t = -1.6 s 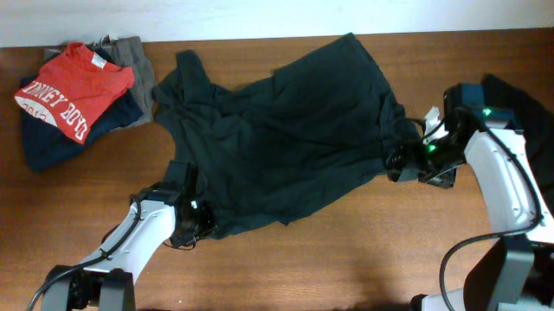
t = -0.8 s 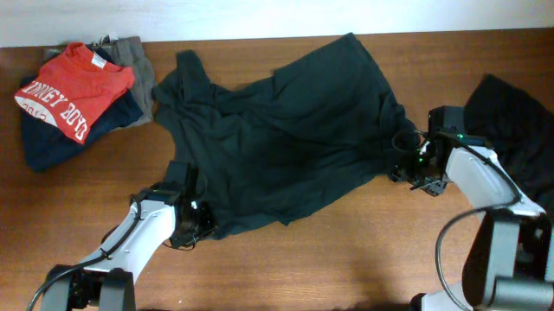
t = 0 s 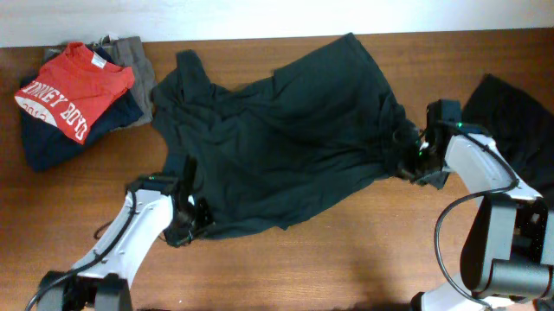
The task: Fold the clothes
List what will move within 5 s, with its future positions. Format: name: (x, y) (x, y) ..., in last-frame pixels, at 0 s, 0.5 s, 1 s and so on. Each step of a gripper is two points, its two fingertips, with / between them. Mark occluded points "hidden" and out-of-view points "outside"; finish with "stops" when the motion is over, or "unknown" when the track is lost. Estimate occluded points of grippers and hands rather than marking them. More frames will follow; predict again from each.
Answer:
dark green t-shirt: (280, 141) (280, 142) (279, 143) (279, 149) (280, 155) (282, 156) (282, 158) (282, 162) (282, 167) stops
robot's left gripper: (201, 233)/(201, 233) (169, 197)/(169, 197) (145, 202)/(145, 202) (143, 211)/(143, 211) (145, 200)/(145, 200) (148, 192)/(149, 192) (151, 197)/(152, 196) (151, 206)/(151, 206) (149, 220)/(149, 220) (152, 213)/(152, 213) (159, 199)/(159, 199)
robot's right gripper: (409, 176)/(409, 176) (455, 148)/(455, 148) (461, 173)/(461, 173) (479, 194)/(480, 195) (468, 189)/(468, 189) (457, 195)/(457, 195) (452, 193)/(452, 193) (449, 212)/(449, 212) (463, 230)/(464, 230) (454, 224)/(454, 224) (448, 215)/(448, 215)

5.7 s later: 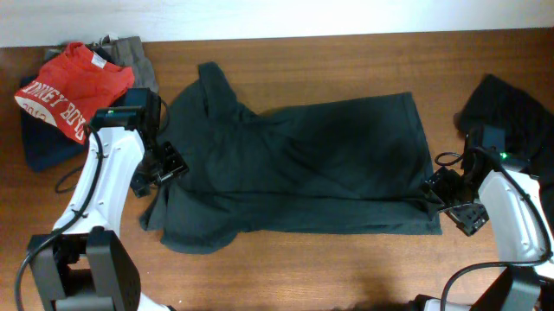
robot's left gripper: (150, 191)/(177, 176) (131, 205)/(163, 186) (164, 251)/(190, 235) (172, 253)/(196, 238) (180, 251)/(190, 245) (182, 250)/(182, 250) (180, 208)/(180, 208) (171, 179)/(179, 174) (151, 198)/(189, 177) (180, 214)/(180, 214) (186, 209)/(186, 209)
robot's right gripper: (429, 196)/(458, 225) (440, 195)/(474, 225) (441, 195)/(476, 225) (441, 194)/(476, 224) (441, 194)/(476, 223) (441, 194)/(477, 223) (441, 194)/(477, 223) (441, 194)/(476, 224) (437, 193)/(472, 222) (422, 207)/(422, 208) (393, 202)/(393, 203)

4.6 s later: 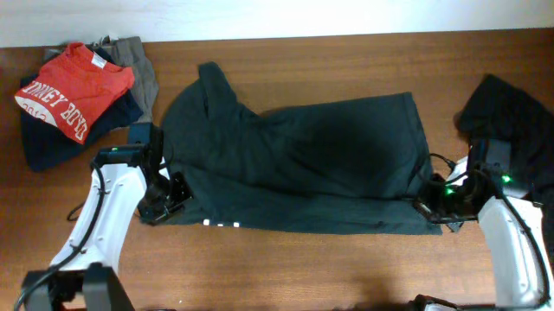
dark green t-shirt: (284, 164) (284, 164) (284, 164) (263, 169) (263, 169) (264, 169) (270, 166) (276, 164) stops
robot's left gripper: (181, 212)/(181, 212) (186, 209)/(186, 209) (183, 207)/(183, 207) (154, 212)/(154, 212) (154, 212)/(154, 212) (154, 212)/(154, 212) (155, 212)/(155, 212) (147, 213)/(147, 213) (141, 205)/(141, 205) (138, 212)/(154, 196) (139, 211)/(155, 196)
robot's right gripper: (415, 205)/(415, 205) (390, 203)/(390, 203) (385, 209)/(385, 209) (382, 220)/(382, 220) (355, 232)/(355, 232) (357, 230)/(359, 231) (368, 216)/(369, 217) (400, 207)/(400, 207) (407, 201)/(408, 202) (404, 185)/(433, 207) (400, 179)/(423, 197)

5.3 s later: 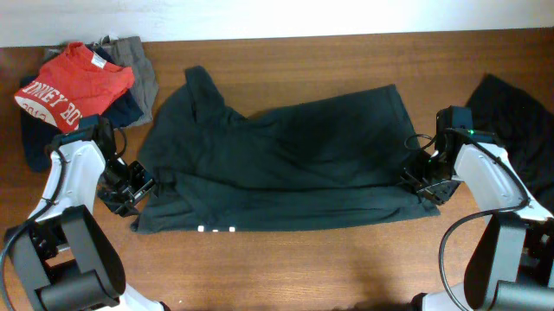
robot's right gripper: (405, 180)/(426, 195) (418, 185)/(419, 185) (428, 166)/(443, 177) (412, 160)/(438, 181) (392, 170)/(414, 190) (392, 179)/(412, 199) (393, 172)/(409, 189) (398, 170)/(402, 174) (405, 141)/(415, 152) (414, 145)/(420, 148) (357, 191)/(357, 191)

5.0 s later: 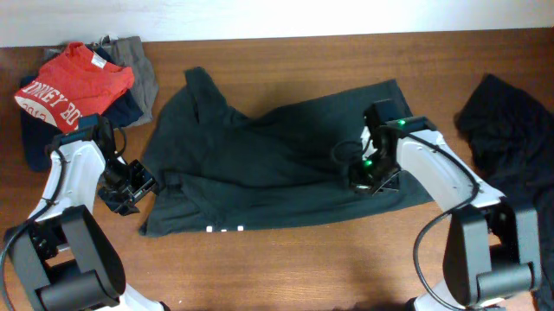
robot's left gripper: (139, 209)/(156, 194) (139, 209)/(156, 194) (139, 209)/(156, 194) (139, 209)/(156, 194) (138, 208)/(155, 193) (137, 207)/(152, 196) (194, 207)/(194, 207) (195, 221)/(195, 221) (195, 223)/(195, 223) (184, 223)/(184, 223) (169, 226)/(169, 226)
robot's right gripper: (357, 191)/(357, 191) (350, 197)/(350, 197) (353, 205)/(353, 205) (345, 183)/(345, 183) (359, 188)/(359, 188) (392, 177)/(392, 177) (399, 175)/(399, 175) (401, 174)/(401, 174) (399, 180)/(400, 180) (413, 190)/(413, 190) (416, 195)/(416, 195)

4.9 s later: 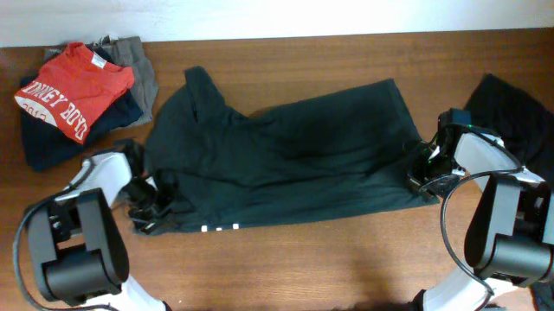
robot's left gripper: (175, 224)/(175, 224) (151, 217)/(151, 217) (143, 214)/(143, 214) (132, 195)/(135, 193) (163, 207)/(200, 179) (203, 222)/(222, 200) (202, 228)/(223, 206) (204, 228)/(221, 209) (207, 226)/(219, 212) (213, 219)/(213, 218) (213, 202)/(213, 202)
robot's right gripper: (415, 194)/(415, 194) (417, 207)/(417, 207) (425, 213)/(427, 214) (422, 177)/(458, 204) (438, 158)/(477, 187) (438, 158)/(477, 187) (438, 159)/(478, 187) stops

